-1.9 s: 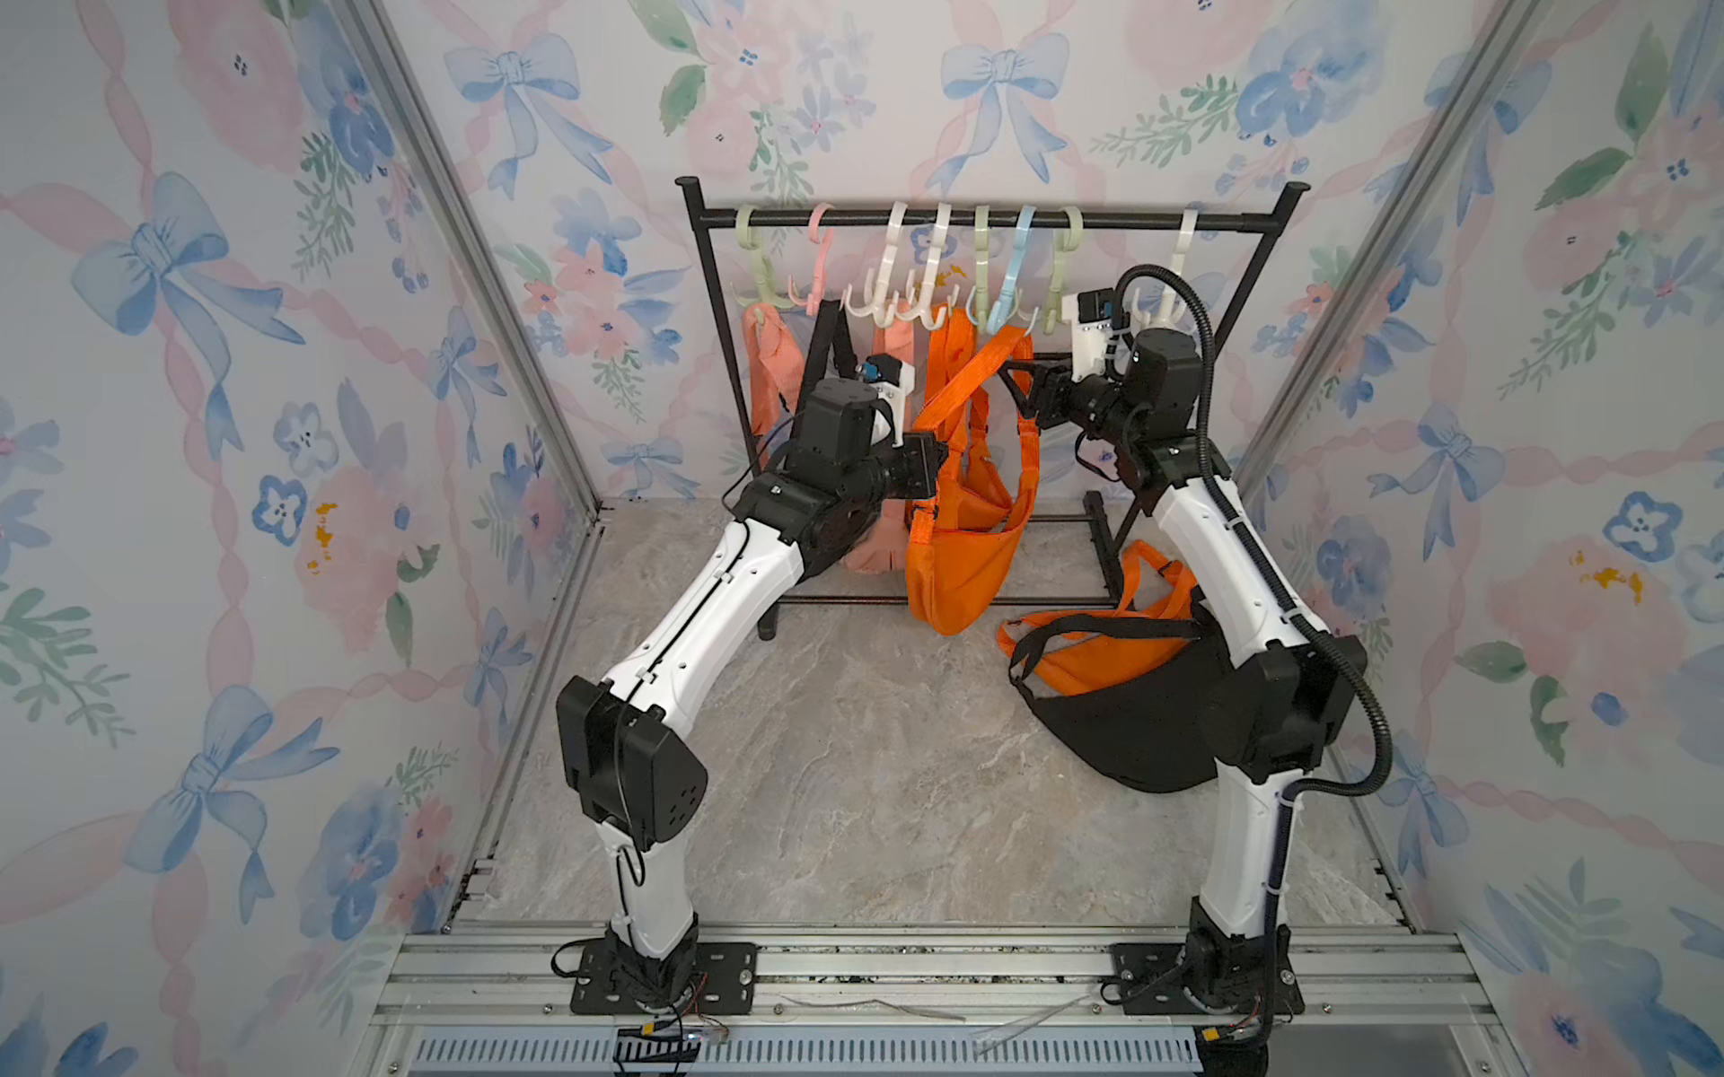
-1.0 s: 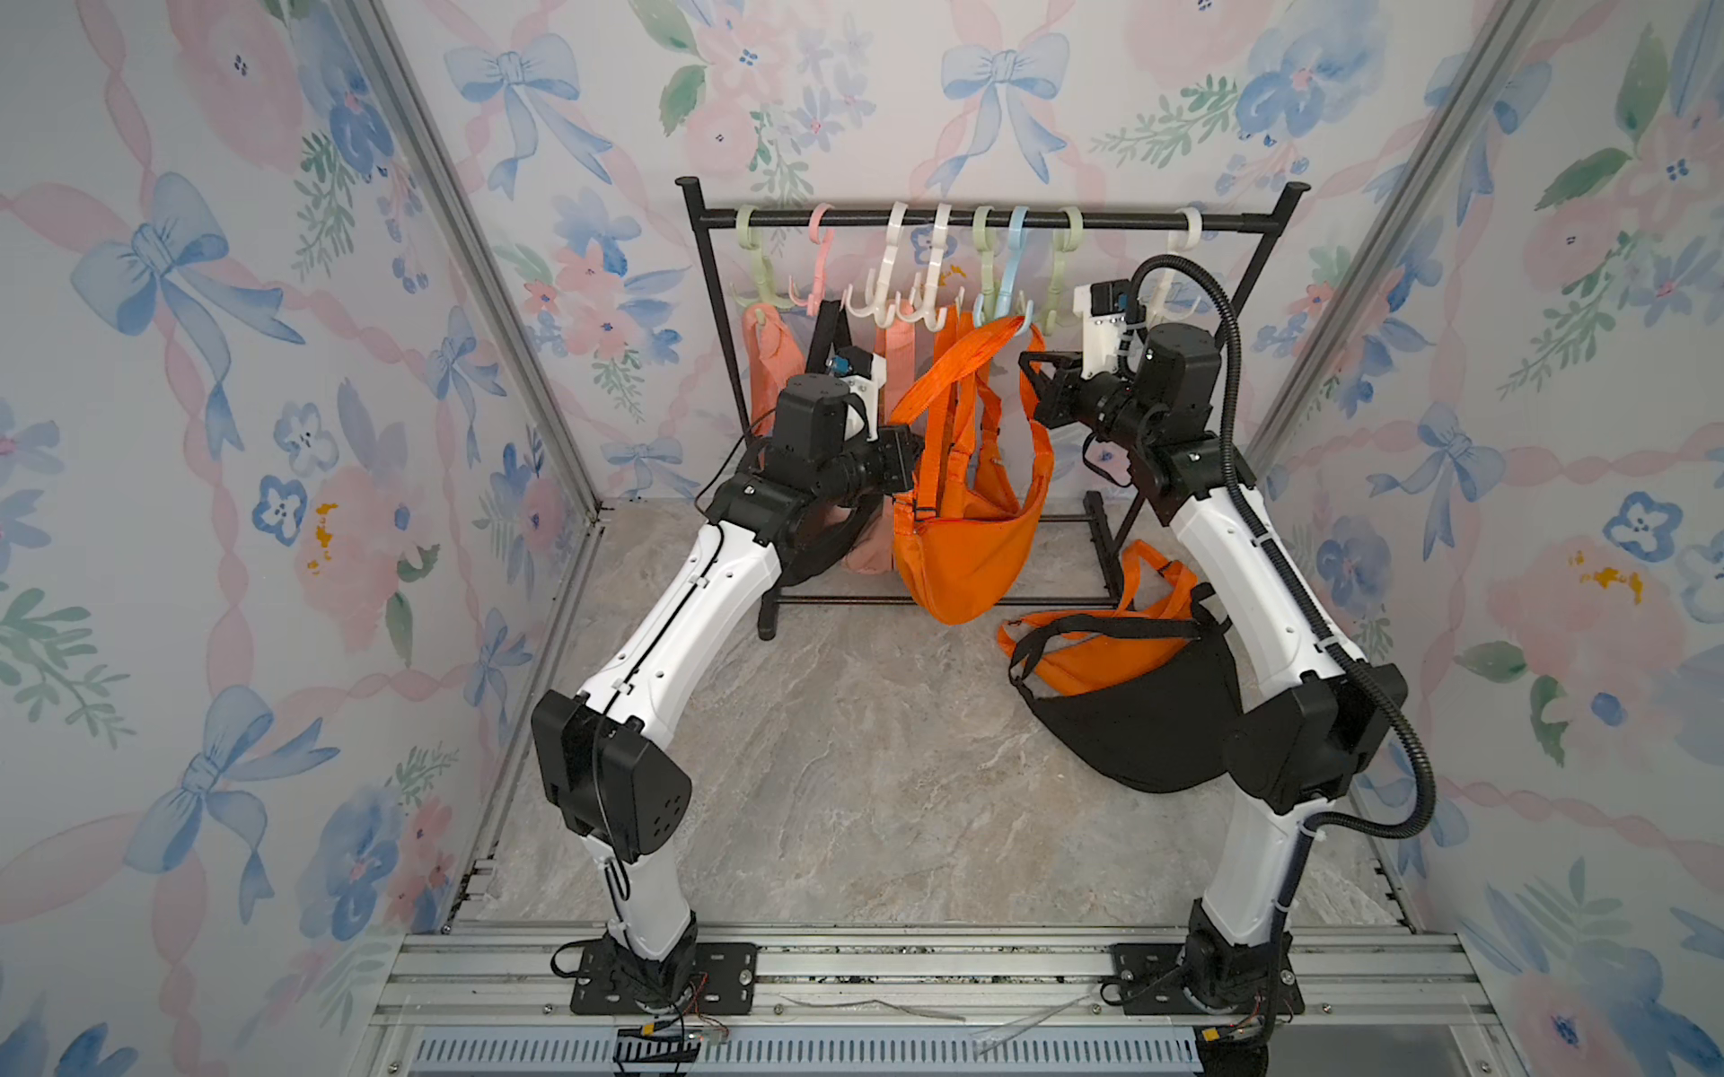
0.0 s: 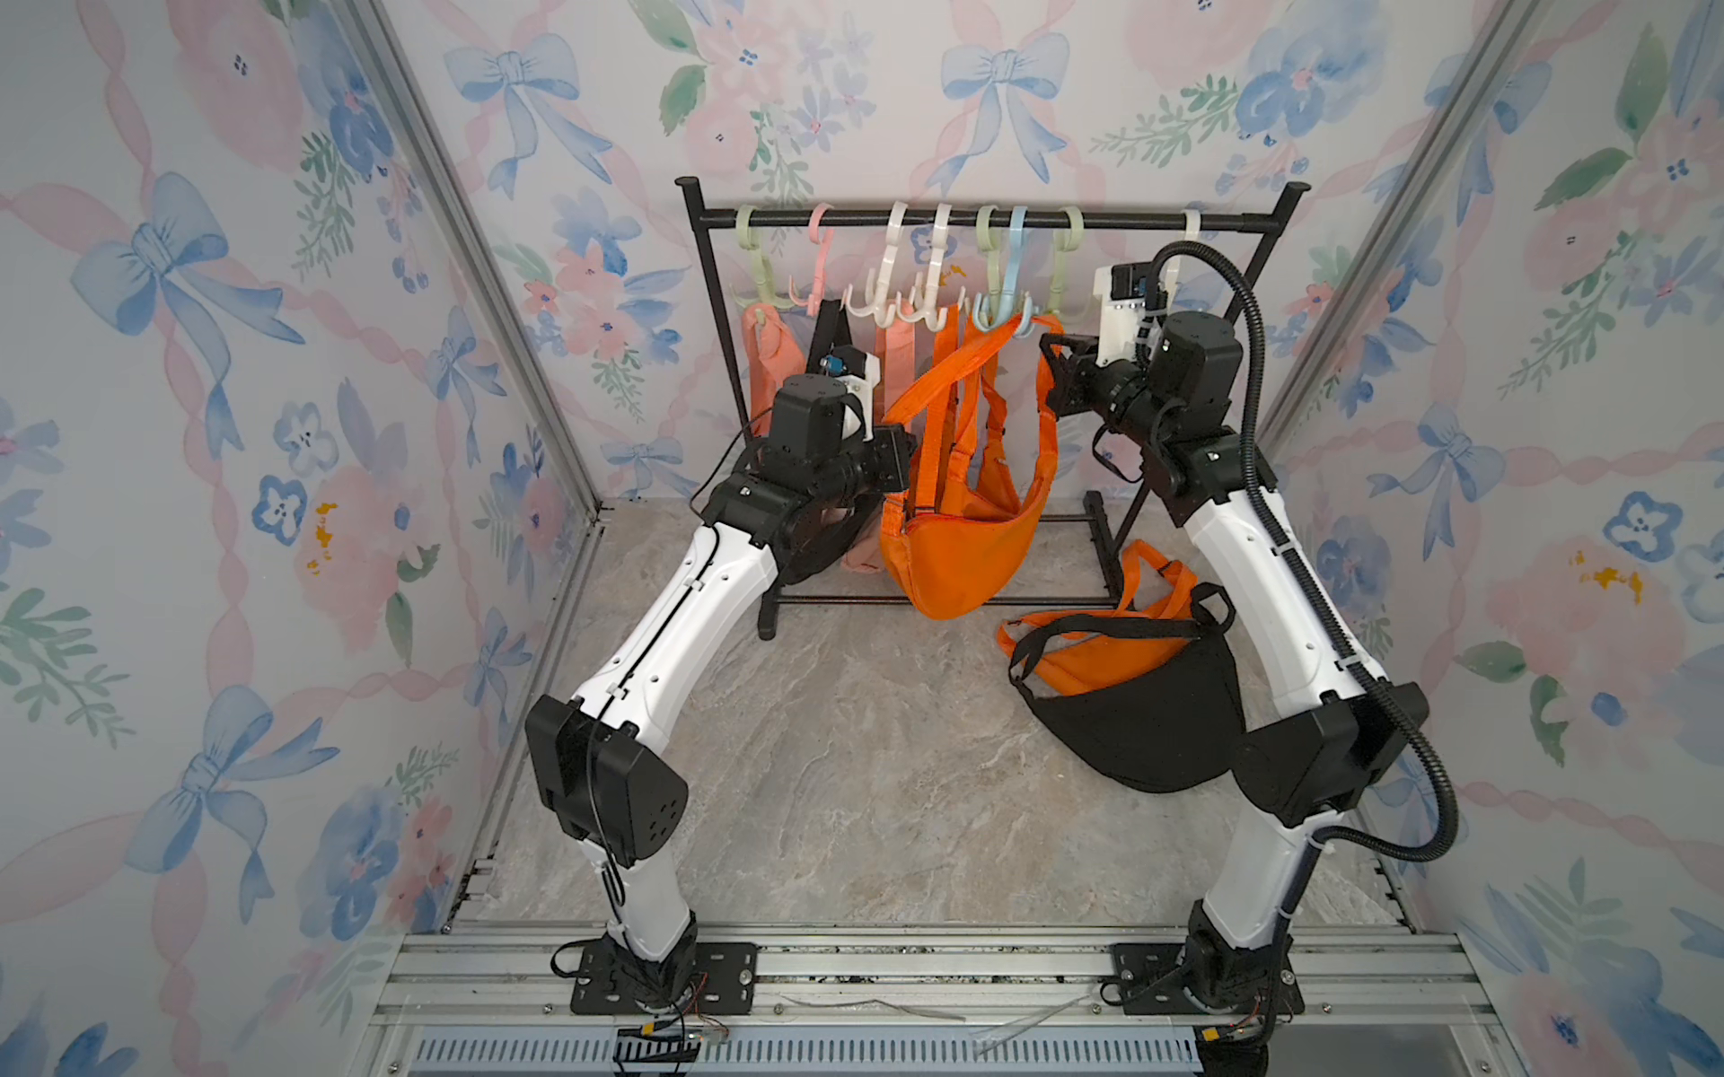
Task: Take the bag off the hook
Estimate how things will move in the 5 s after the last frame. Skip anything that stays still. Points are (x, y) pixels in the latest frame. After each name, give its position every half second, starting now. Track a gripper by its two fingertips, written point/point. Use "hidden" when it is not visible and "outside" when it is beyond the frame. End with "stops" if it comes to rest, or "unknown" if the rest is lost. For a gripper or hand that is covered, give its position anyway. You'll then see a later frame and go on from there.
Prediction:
orange sling bag: (964, 501) (989, 471) (995, 485) (991, 478) (996, 467) (1030, 543) (1051, 630) (1092, 674) (1133, 719) (1165, 753) (1156, 751)
robot's left gripper: (912, 442)/(916, 442) (934, 406)/(939, 406) (938, 425)/(943, 425) (938, 412)/(944, 412) (941, 396)/(947, 396) (939, 448)/(946, 449) (955, 520)/(962, 521) (1038, 627)/(1044, 630) (1080, 702)/(1083, 703) (1075, 678)/(1078, 679) (1020, 677)/(1074, 679)
robot's right gripper: (1042, 338)/(1044, 338) (1051, 316)/(1053, 315) (1081, 321)/(1083, 320) (1047, 336)/(1049, 336) (1060, 292)/(1062, 292) (1160, 401)/(1162, 400) (1195, 515)/(1197, 515) (1316, 571)/(1319, 571) (1289, 605)/(1291, 605) (1267, 600)/(1269, 600) (1253, 621)/(1259, 623)

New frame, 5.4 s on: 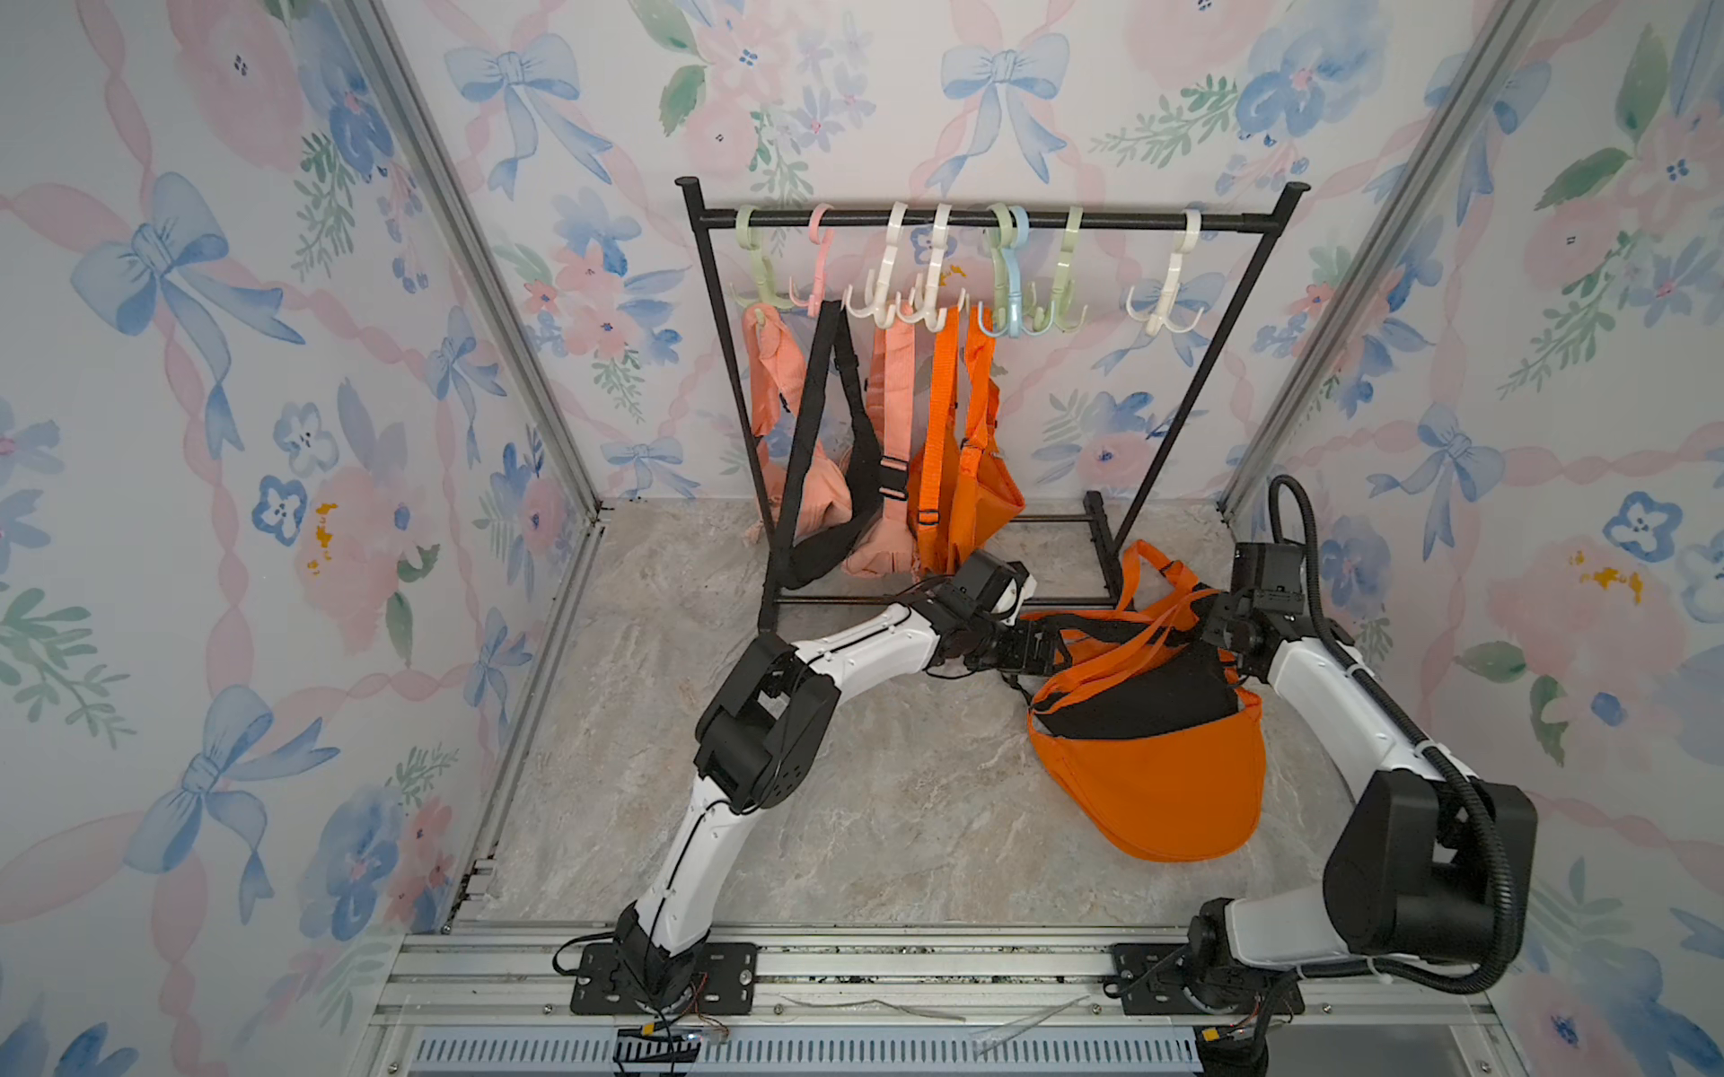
orange sling bag: (970, 466) (970, 466) (968, 468) (967, 465) (967, 458) (944, 478) (921, 494) (913, 488) (918, 480) (933, 452) (920, 450)
robot's left gripper: (1016, 661)/(1070, 663) (971, 574)/(1029, 578) (948, 502)/(998, 505) (968, 478)/(1006, 481) (980, 454)/(988, 454) (966, 479)/(967, 479) (884, 447)/(886, 447) (870, 451)/(872, 451) (866, 443)/(868, 443) (926, 391)/(928, 391) (912, 408)/(914, 408)
robot's right gripper: (1232, 621)/(1280, 639) (1246, 594)/(1310, 628) (1215, 564)/(1247, 578) (1202, 559)/(1230, 570) (1168, 558)/(1194, 567) (1067, 494)/(1100, 497) (967, 433)/(1006, 427) (942, 397)/(975, 396) (951, 388)/(952, 388) (974, 352)/(975, 352) (958, 358)/(959, 358)

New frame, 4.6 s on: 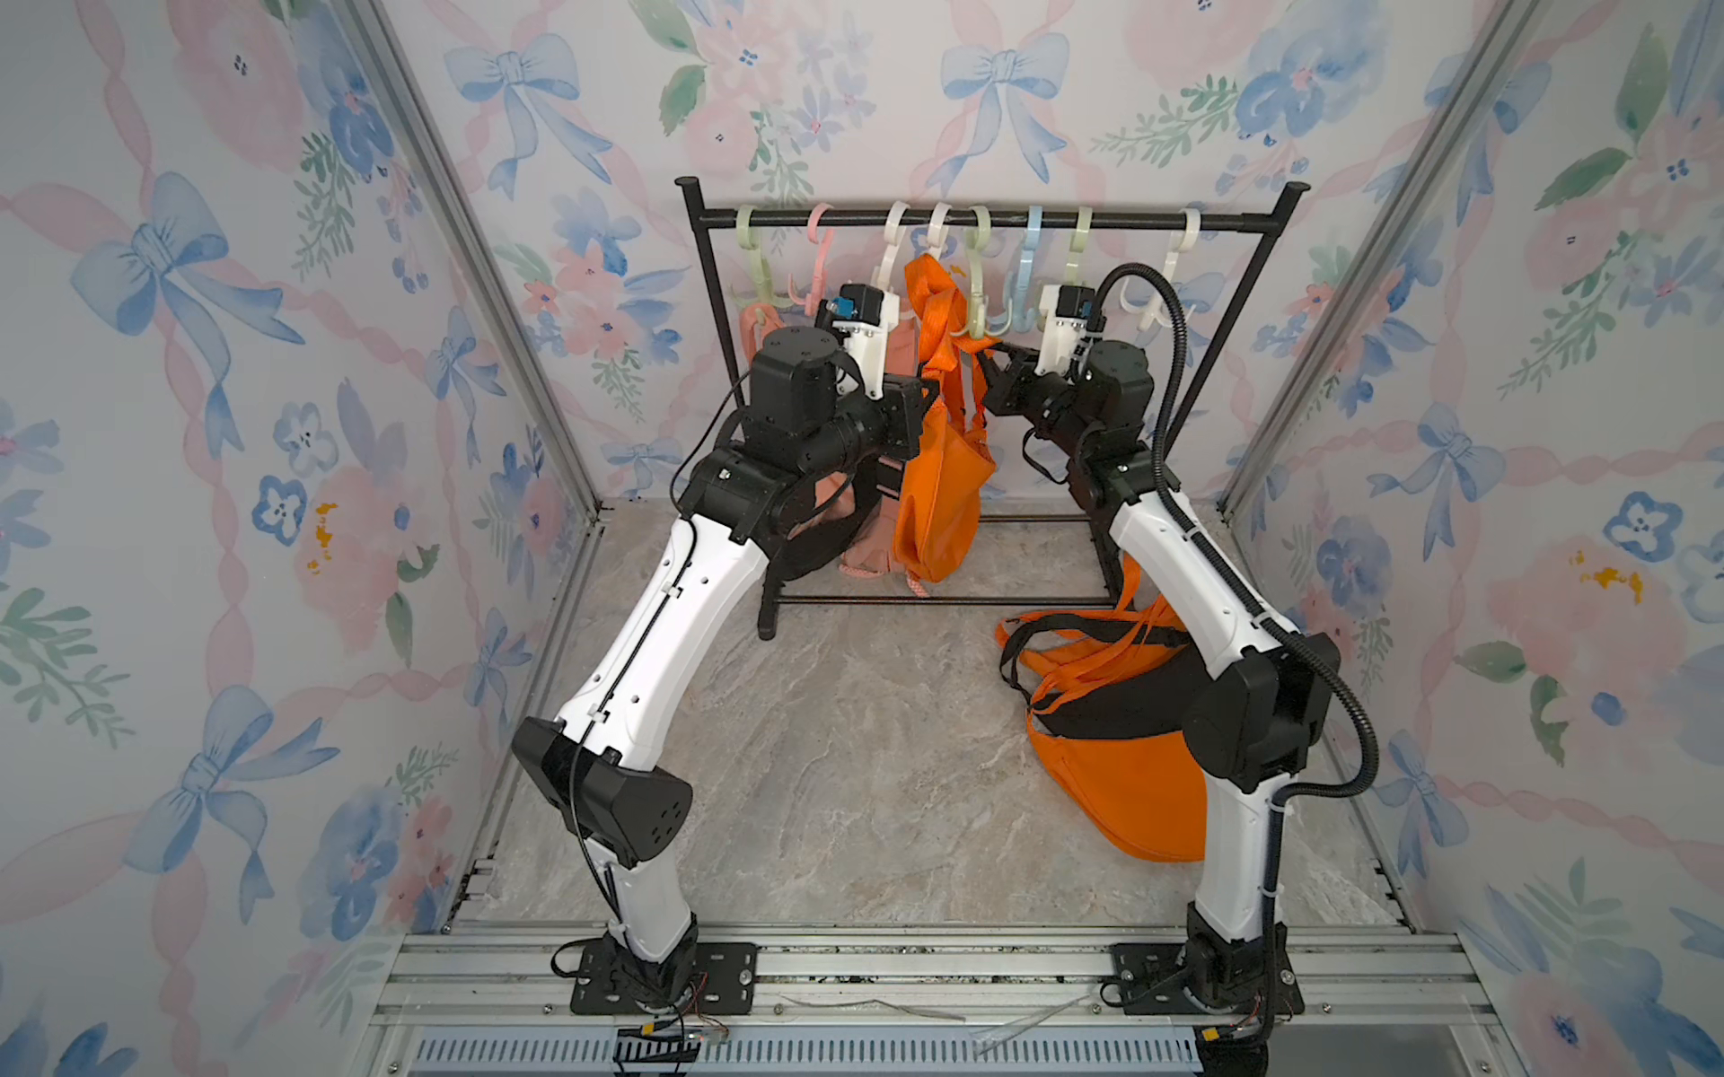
orange sling bag: (937, 444) (913, 452) (892, 425) (908, 444) (936, 418) (906, 410) (883, 424) (915, 417) (913, 404) (911, 391) (916, 380)
robot's left gripper: (934, 387)/(936, 387) (891, 397)/(893, 397) (857, 369)/(860, 369) (891, 356)/(894, 357) (899, 331)/(902, 332) (846, 294)/(849, 294) (831, 299)/(833, 299) (897, 306)/(900, 306) (889, 274)/(891, 275) (905, 231)/(908, 232) (908, 237)/(911, 238)
robot's right gripper: (975, 343)/(976, 343) (951, 355)/(952, 355) (948, 303)/(949, 303) (985, 355)/(986, 356) (996, 340)/(997, 340) (977, 334)/(978, 335) (990, 384)/(991, 385) (1004, 324)/(1005, 325) (998, 327)/(999, 328) (989, 335)/(990, 335) (968, 324)/(968, 324)

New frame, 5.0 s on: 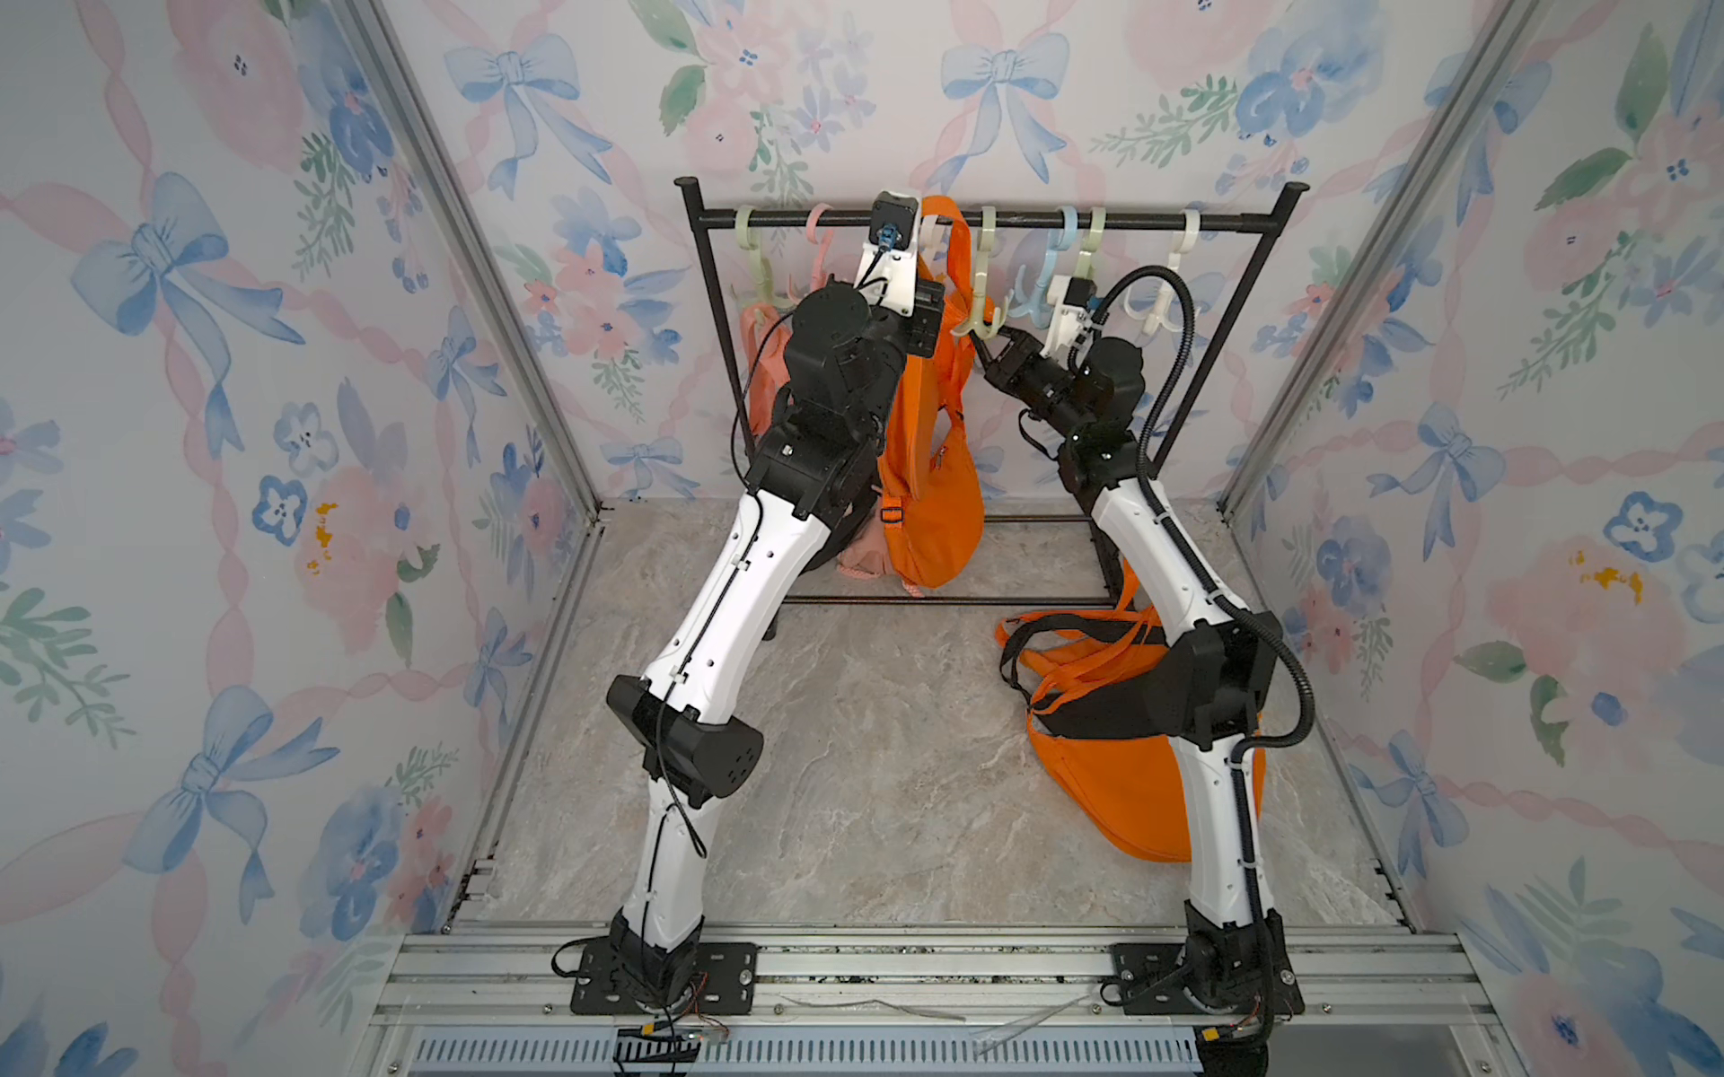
orange sling bag: (916, 380) (931, 395) (941, 413) (935, 422) (931, 413) (927, 396) (924, 404) (936, 412) (947, 415) (959, 420) (971, 432)
robot's left gripper: (908, 237)/(910, 238) (937, 251)/(939, 252) (913, 306)/(916, 307) (895, 318)/(897, 319) (876, 272)/(879, 273) (856, 267)/(859, 267) (857, 288)/(860, 288) (885, 318)/(887, 319) (904, 331)/(906, 331) (929, 359)/(932, 360) (903, 385)/(905, 386)
robot's right gripper: (968, 324)/(968, 324) (988, 307)/(989, 308) (1004, 348)/(1005, 348) (1018, 358)/(1019, 358) (1021, 330)/(1022, 331) (1031, 287)/(1032, 287) (1028, 302)/(1029, 303) (1020, 317)/(1021, 318) (991, 327)/(992, 327) (1014, 332)/(1015, 333) (1062, 344)/(1064, 344)

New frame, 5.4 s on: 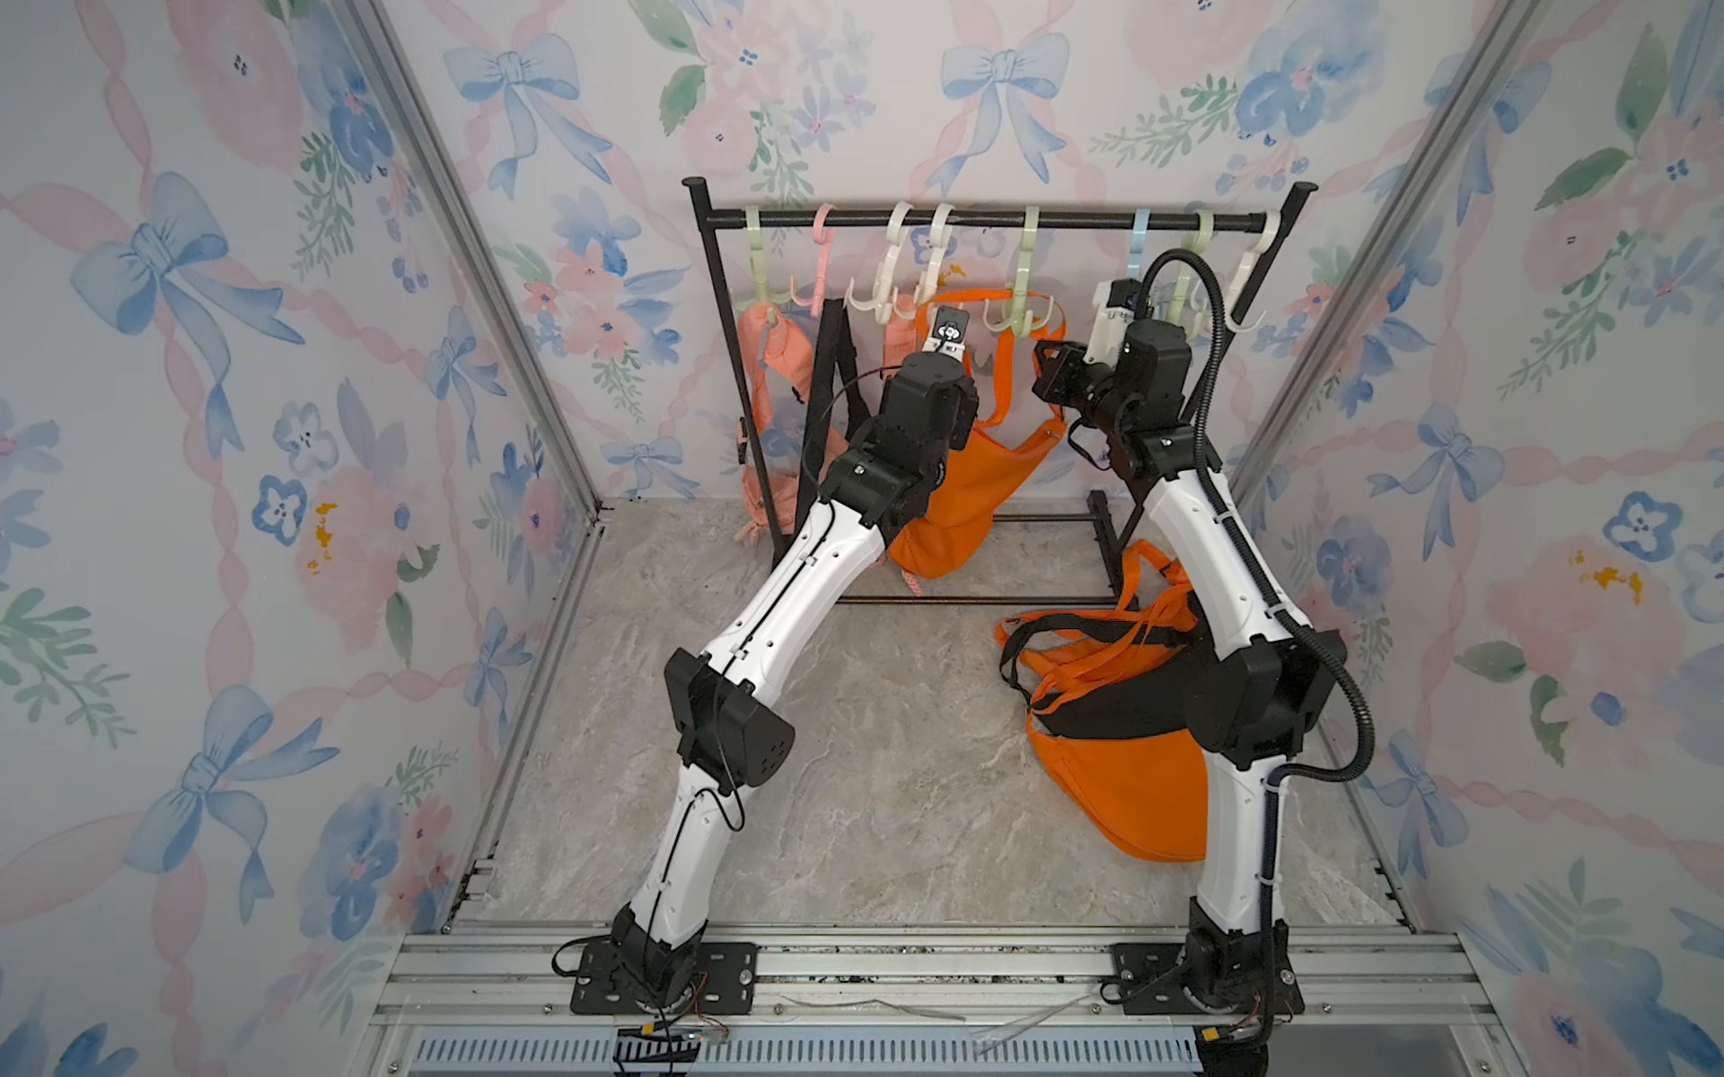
orange sling bag: (980, 442) (966, 444) (951, 447) (952, 445) (960, 452) (977, 457) (985, 451) (979, 480) (980, 526) (985, 607) (941, 683)
robot's left gripper: (935, 375)/(937, 375) (948, 368)/(950, 368) (931, 355)/(933, 356) (931, 385)/(933, 386) (955, 397)/(957, 397) (985, 421)/(988, 422) (1003, 409)/(1006, 409) (991, 408)/(993, 409) (943, 445)/(946, 446) (926, 577)/(929, 578) (828, 674)/(830, 673)
robot's right gripper: (1037, 346)/(1038, 346) (985, 347)/(1009, 353) (985, 418)/(1029, 428) (1033, 392)/(1054, 398) (968, 333)/(986, 350) (981, 296)/(982, 297) (1039, 248)/(1039, 248) (992, 285)/(993, 286) (1008, 368)/(1010, 368) (1025, 441)/(1027, 440) (926, 550)/(927, 550)

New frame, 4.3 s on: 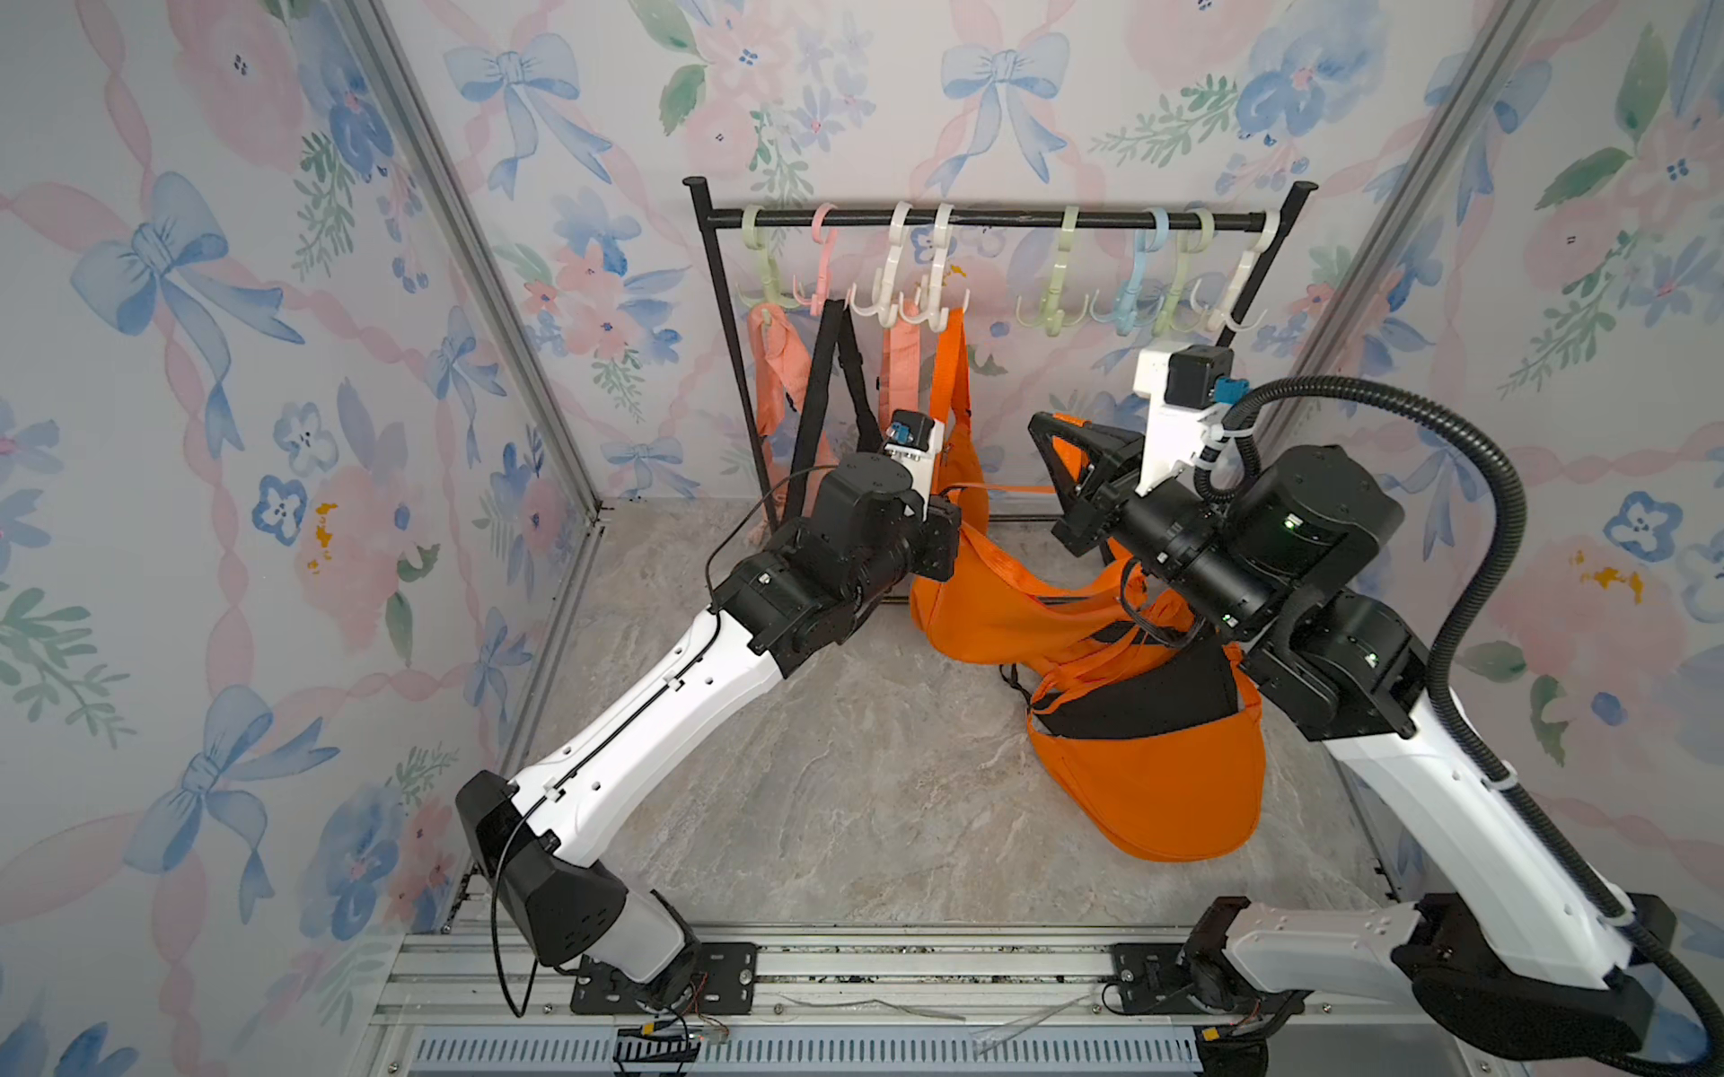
orange sling bag: (1002, 576) (959, 652) (921, 711) (908, 703) stops
orange sling bag: (948, 471) (948, 471) (948, 471) (948, 471) (948, 471) (948, 471) (948, 471) (954, 468) (948, 470) (932, 495) (915, 503)
robot's left gripper: (948, 504)/(950, 505) (850, 659)/(853, 658) (807, 643)/(809, 642) (810, 636)/(816, 634) (773, 629)/(832, 607) (754, 599)/(823, 581) (855, 532)/(911, 528) (934, 490)/(977, 490) (950, 454)/(952, 454) (884, 417)/(886, 417) (851, 430)/(853, 430)
robot's right gripper: (1033, 420)/(1035, 419) (948, 517)/(950, 516) (916, 539)/(917, 539) (940, 532)/(942, 532) (941, 603)/(942, 603) (933, 668)/(986, 664) (998, 538)/(1053, 539) (1012, 530)/(1040, 533) (971, 442)/(1010, 443) (936, 368)/(975, 364) (940, 375)/(941, 375)

